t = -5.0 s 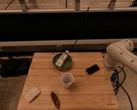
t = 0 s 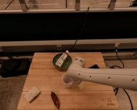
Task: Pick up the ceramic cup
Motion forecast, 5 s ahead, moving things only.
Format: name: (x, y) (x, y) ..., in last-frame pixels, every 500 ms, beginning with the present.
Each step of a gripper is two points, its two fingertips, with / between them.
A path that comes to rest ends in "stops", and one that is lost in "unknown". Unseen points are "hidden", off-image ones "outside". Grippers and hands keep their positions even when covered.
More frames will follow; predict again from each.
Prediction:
translucent white cup: (68, 80) (69, 80) (70, 80) (70, 80) (71, 80) (72, 80) (72, 80) (73, 80) (73, 80) (74, 80) (75, 80)
robot's right gripper: (81, 88)/(71, 79) (77, 84)/(75, 82) (77, 83)/(76, 82) (77, 83)/(76, 82) (78, 83)/(77, 82) (78, 82)/(77, 82) (78, 82)/(77, 82) stops

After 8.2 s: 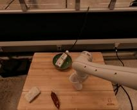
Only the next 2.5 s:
translucent white cup: (76, 81) (76, 79) (75, 75) (74, 71) (74, 67) (73, 65)
robot's right gripper: (81, 83)/(80, 82) (81, 81)/(80, 80) (80, 78)/(79, 77) (80, 74)/(79, 73) (79, 70)/(78, 70) (79, 68)/(78, 67)

